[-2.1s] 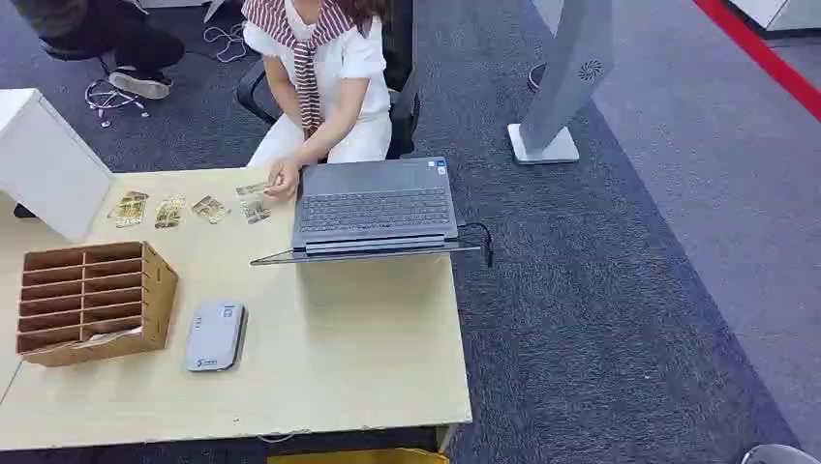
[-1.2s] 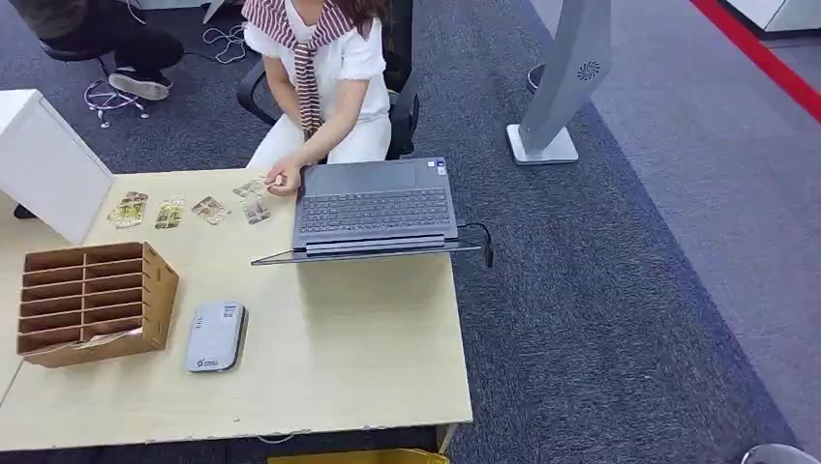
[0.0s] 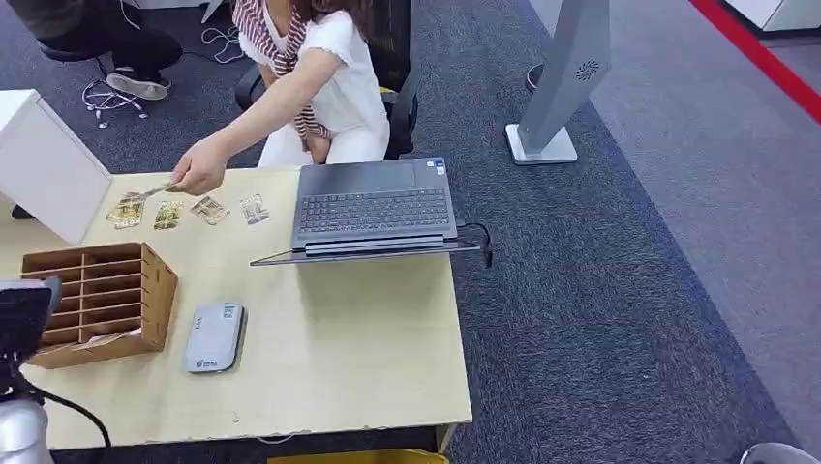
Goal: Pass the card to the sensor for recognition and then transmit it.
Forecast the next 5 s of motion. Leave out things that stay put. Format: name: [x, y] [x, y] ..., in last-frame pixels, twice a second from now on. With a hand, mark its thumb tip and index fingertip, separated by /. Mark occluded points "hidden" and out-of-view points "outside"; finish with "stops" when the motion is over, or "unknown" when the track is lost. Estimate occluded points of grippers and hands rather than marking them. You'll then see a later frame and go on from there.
gold patterned card: [154, 191] [132, 201] [118, 206] [122, 215] [137, 227] [151, 240] [174, 269] [194, 291] [203, 305] [205, 312] [198, 309]
robot hand: [53, 281]/[1, 244] [79, 232]/[11, 163] [116, 215]/[37, 135] [128, 221]/[70, 157] [135, 232]/[105, 195] [142, 244]/[139, 233] [165, 272]/[165, 261] [184, 294]/[183, 282] [194, 308]/[194, 296] [197, 315]/[199, 304] [189, 310]/[189, 297]
human hand on the right: [172, 181]/[168, 190] [148, 193]/[141, 201] [142, 194]/[136, 203] [175, 177]/[174, 188] [233, 150]/[237, 163] [290, 123]/[300, 138] [320, 154]/[320, 166] [332, 157]/[330, 167] [334, 157]/[331, 167] [325, 159]/[321, 168] [313, 158]/[307, 167]
human hand on the left: [325, 146]/[318, 163] [326, 146]/[319, 164] [326, 147]/[319, 164] [326, 147]/[320, 164] [327, 147]/[320, 163] [327, 147]/[321, 163] [329, 145]/[325, 163] [339, 143]/[336, 160] [341, 142]/[337, 159] [335, 143]/[329, 161] [325, 142]/[317, 160]

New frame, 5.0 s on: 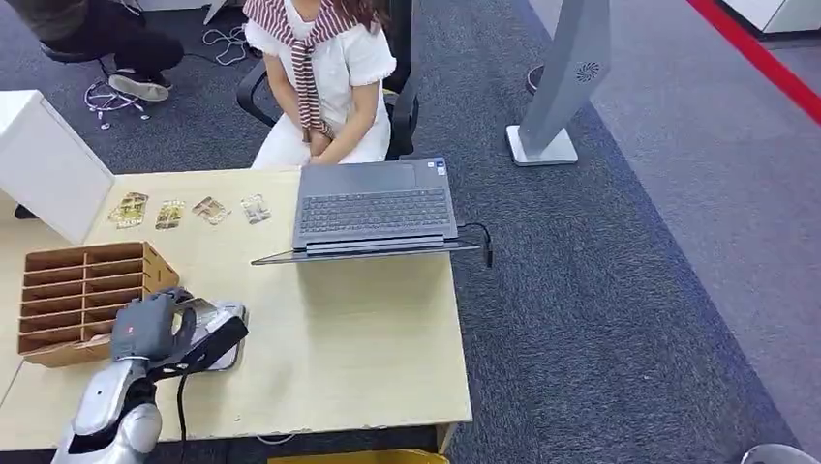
gold patterned card: [198, 309] [164, 249] [131, 197] [142, 196] [152, 194] [201, 197] [245, 200] stops
robot hand: [189, 310]/[189, 297] [156, 253]/[158, 242] [123, 201]/[123, 191] [125, 212]/[105, 176] [126, 224]/[87, 161] [138, 254]/[89, 181] [143, 293]/[94, 220] [130, 326]/[85, 253] [117, 360]/[75, 285] [111, 368]/[71, 294] [111, 359]/[70, 287]
human hand on the right: [313, 158]/[307, 167] [249, 118]/[236, 131] [185, 141]/[194, 179] [182, 159]/[186, 186] [178, 176]/[178, 192] [224, 156]/[221, 168] [280, 130]/[277, 143] [303, 132]/[303, 149] [327, 134]/[330, 155] [332, 134]/[335, 158] [326, 134]/[327, 158]
human hand on the left: [325, 142]/[317, 160] [323, 146]/[314, 163] [323, 145]/[317, 164] [322, 147]/[316, 165] [321, 149]/[316, 165] [322, 147]/[316, 165] [326, 143]/[320, 162] [333, 138]/[330, 158] [340, 133]/[339, 154] [338, 130]/[337, 151] [331, 128]/[328, 150]

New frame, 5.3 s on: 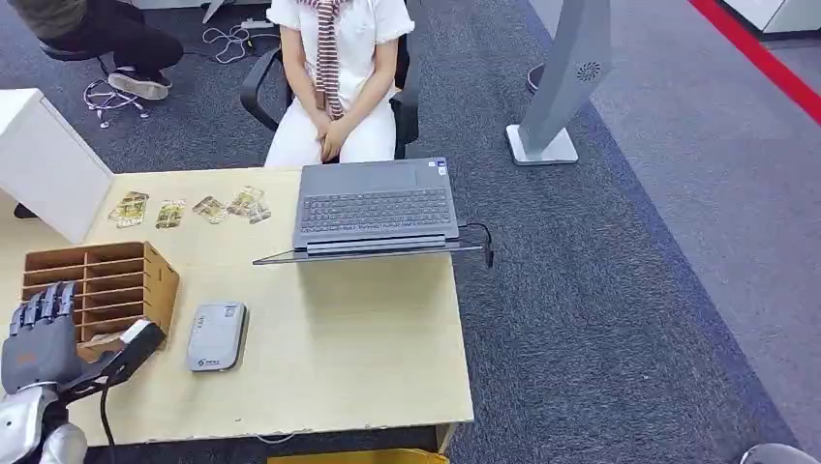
robot hand: [110, 354]/[69, 283] [121, 353]/[85, 282] [133, 351]/[101, 280] [132, 353]/[99, 281] [128, 355]/[94, 282] [125, 358]/[90, 286] [121, 360]/[85, 290] [116, 351]/[91, 300] [111, 340]/[99, 310] [106, 330]/[105, 319] [105, 327]/[103, 317]
human hand on the right: [322, 133]/[322, 158] [314, 133]/[314, 157] [307, 133]/[307, 155] stops
bystander's hand: outside outside [145, 24]/[149, 33] [139, 40]/[141, 50] [132, 60]/[132, 72] stops

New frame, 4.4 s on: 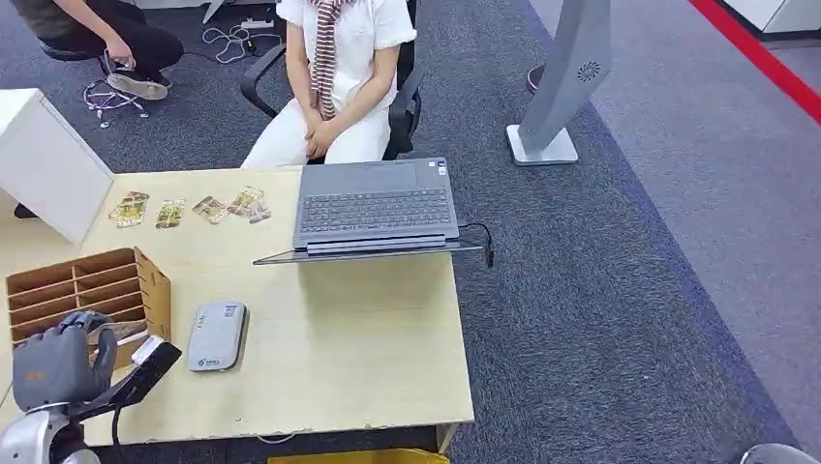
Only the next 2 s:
pale beige card: [115, 332] [113, 330] [99, 281] [82, 221] [72, 185]
robot hand: [106, 331]/[105, 319] [105, 327]/[103, 317] [92, 279]/[89, 268] [75, 219]/[72, 208] [65, 183]/[62, 172]
human hand on the right: [309, 135]/[308, 156] [306, 136]/[306, 156] [239, 132]/[245, 166] [156, 128]/[170, 179] [106, 126]/[124, 186]
human hand on the left: [318, 126]/[312, 147] [317, 127]/[311, 148] [319, 132]/[312, 153] [322, 139]/[314, 157] [323, 144]/[316, 160]

